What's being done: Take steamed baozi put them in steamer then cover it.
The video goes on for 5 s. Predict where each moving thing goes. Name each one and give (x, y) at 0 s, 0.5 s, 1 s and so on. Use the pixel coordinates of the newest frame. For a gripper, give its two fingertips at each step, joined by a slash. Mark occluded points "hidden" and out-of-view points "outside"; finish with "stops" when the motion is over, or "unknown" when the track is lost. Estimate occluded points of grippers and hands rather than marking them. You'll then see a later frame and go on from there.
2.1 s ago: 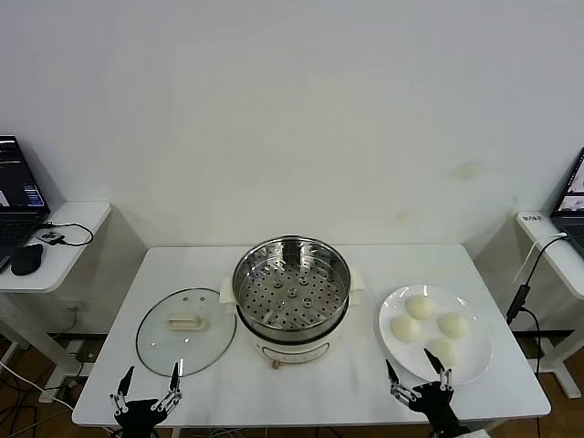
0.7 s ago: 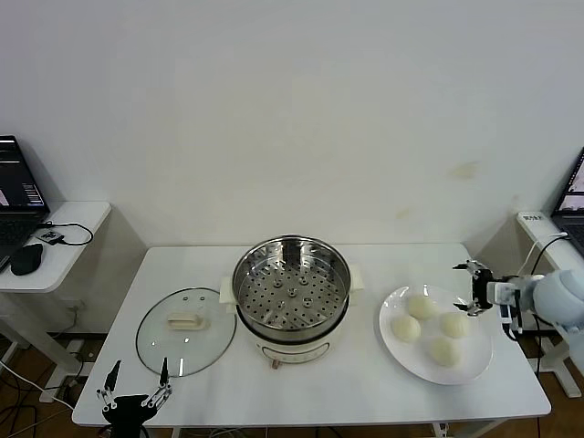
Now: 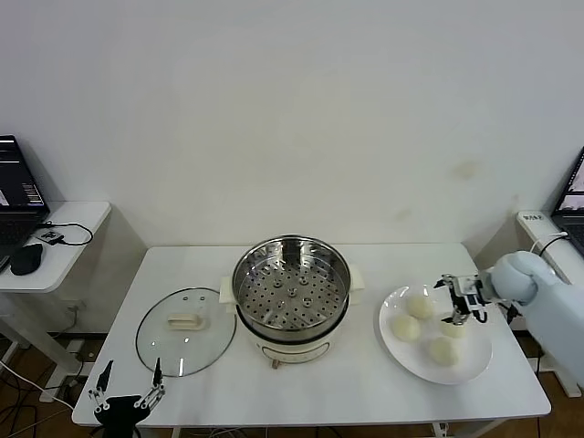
white baozi: (420, 307) (420, 307) (419, 306) (418, 296) (407, 255) (338, 224) (302, 245) (293, 263) stops
robot's left gripper: (110, 361)/(156, 358) (106, 363)/(153, 359) (105, 363)/(151, 359) (107, 361)/(153, 358) (107, 356)/(154, 354) (109, 353)/(155, 350) (110, 353)/(157, 350) (111, 354)/(157, 351) (111, 353)/(157, 351) (109, 350)/(155, 348) (105, 343)/(152, 341)
robot's right gripper: (429, 291)/(436, 322) (418, 291)/(424, 320) (418, 296)/(423, 319) (422, 283)/(427, 306) (396, 227)/(402, 251) (312, 218)/(323, 243) (290, 253)/(309, 271) (283, 258)/(304, 271) (278, 255)/(306, 271) (305, 227)/(328, 255) (383, 246)/(397, 281)

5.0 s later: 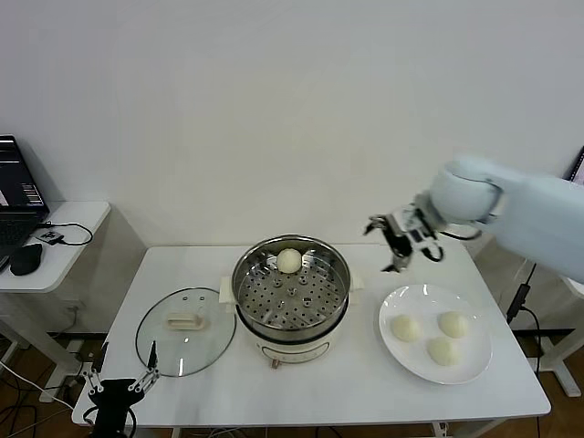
white baozi: (406, 328) (406, 328) (406, 328) (406, 328) (406, 327) (399, 310) (380, 267) (354, 247) (318, 261) (283, 275) (261, 284)
robot's left gripper: (105, 343)/(152, 341) (99, 345)/(146, 342) (95, 349)/(142, 346) (92, 349)/(139, 346) (92, 351)/(140, 348) (92, 351)/(140, 348) (95, 346)/(142, 344) (91, 343)/(139, 340) (89, 340)/(137, 336) stops
robot's right gripper: (383, 246)/(397, 281) (418, 286)/(430, 321) (420, 309)/(431, 342) (408, 313)/(418, 344) (405, 318)/(412, 342) (409, 311)/(415, 333) (395, 252)/(400, 276) (323, 236)/(327, 261) (275, 260)/(276, 285) (265, 273)/(265, 297) (265, 264)/(266, 297)

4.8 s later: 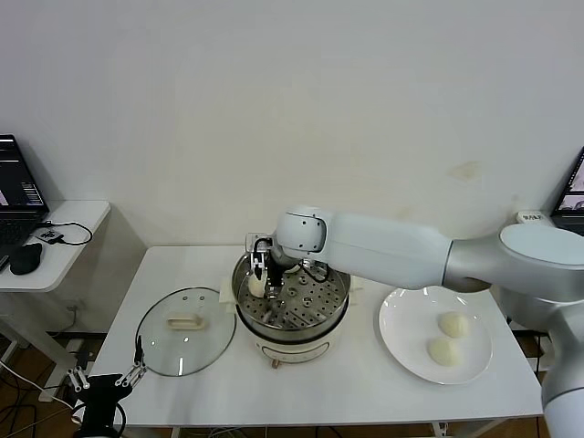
white baozi: (443, 351) (443, 351) (443, 351) (443, 351) (443, 351) (443, 351) (443, 350) (444, 339) (436, 305) (372, 269) (321, 261)
robot's left gripper: (89, 340)/(137, 336) (91, 339)/(139, 335) (99, 339)/(146, 337) (103, 343)/(150, 341) (102, 346)/(149, 344) (96, 348)/(144, 346) (96, 347)/(144, 345) (95, 348)/(143, 345) (98, 344)/(145, 342) (96, 344)/(143, 341) (87, 346)/(135, 342)
robot's right gripper: (264, 269)/(265, 301) (287, 248)/(292, 282) (368, 252)/(381, 287) (432, 298)/(448, 333) (451, 329)/(466, 365) (446, 336)/(461, 370) (442, 340)/(453, 369) (441, 337)/(448, 359) (432, 287)/(438, 309) (370, 229)/(377, 253) (302, 259)/(316, 280)

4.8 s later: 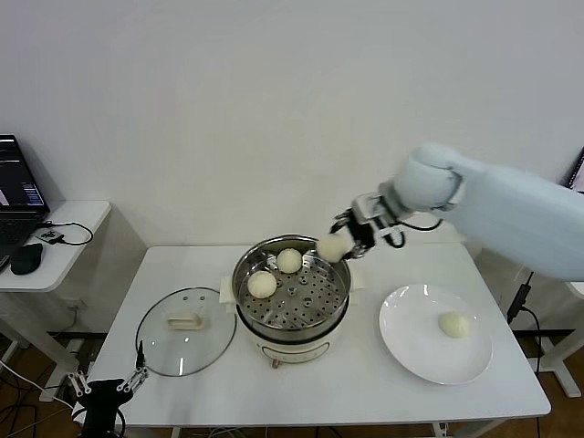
white baozi: (333, 247) (302, 281) (289, 301) (288, 311) stops
white baozi: (454, 325) (454, 325) (454, 325) (454, 325) (454, 325) (454, 325) (454, 325) (453, 324) (452, 324) (453, 319) (436, 307)
robot's right gripper: (322, 243)/(334, 266) (285, 280)/(303, 297) (284, 303)/(306, 316) (276, 291)/(308, 309) (313, 248)/(338, 275) (392, 252)/(407, 286) (436, 288)/(446, 322) (454, 309)/(462, 341) (453, 313)/(460, 341) (451, 314)/(456, 336) (449, 286)/(453, 308)

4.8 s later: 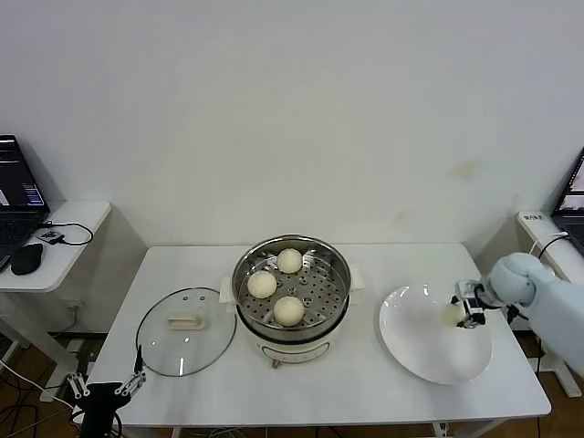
white baozi: (455, 314) (408, 296) (361, 278) (321, 266) (314, 278) (311, 284) stops
robot's left gripper: (90, 347)/(138, 345) (91, 343)/(139, 342) (93, 339)/(140, 337) (89, 341)/(137, 338) (89, 341)/(137, 338) (88, 341)/(136, 337) (86, 339)/(134, 335) (77, 338)/(126, 335) (94, 315)/(133, 328) (144, 308)/(158, 330) (168, 307)/(175, 330)
robot's right gripper: (453, 303)/(457, 325) (419, 244)/(423, 268) (346, 233)/(348, 259) (322, 259)/(322, 284) (317, 270)/(316, 293) (318, 253)/(317, 286) (332, 232)/(322, 266) (366, 218)/(338, 244) (446, 255)/(407, 267) (490, 291)/(446, 297) (503, 308)/(458, 312)

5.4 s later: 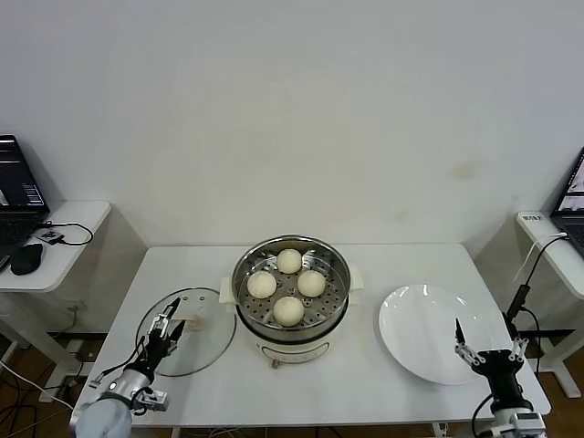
glass lid with cream handle: (186, 332) (187, 328) (187, 328) (187, 328) (186, 329) (180, 329) (175, 329) (149, 329) (147, 308) (193, 294) (247, 283)
robot's left gripper: (178, 299)/(184, 321) (177, 294)/(182, 316) (178, 294)/(183, 316) (179, 290)/(183, 312) (181, 291)/(184, 306) (180, 299)/(181, 302) (171, 298)/(172, 300) (143, 298)/(144, 300) (127, 274)/(129, 276) (178, 256)/(180, 258) (236, 247)/(237, 250)
robot's right gripper: (506, 316)/(461, 320) (505, 323)/(460, 326) (503, 326)/(458, 329) (499, 329)/(455, 333) (495, 331)/(452, 336) (492, 332)/(449, 337) (489, 331)/(447, 336) (485, 329)/(443, 335) (479, 328)/(438, 335) (473, 330)/(432, 337) (463, 336)/(423, 344)

